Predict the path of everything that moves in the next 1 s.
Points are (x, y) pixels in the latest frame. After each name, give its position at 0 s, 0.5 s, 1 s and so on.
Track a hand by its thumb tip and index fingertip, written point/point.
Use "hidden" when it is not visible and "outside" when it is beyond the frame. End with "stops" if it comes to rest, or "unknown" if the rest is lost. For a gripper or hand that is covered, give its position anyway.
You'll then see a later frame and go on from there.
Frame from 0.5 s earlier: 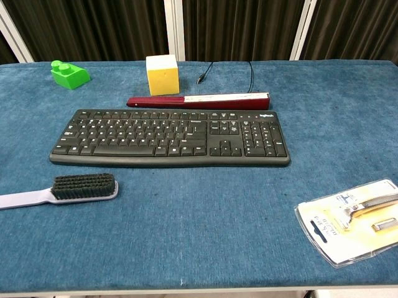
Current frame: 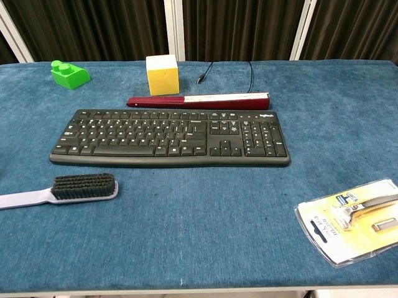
robot hand: outside (294, 126)/(262, 103) (283, 133)/(253, 116)

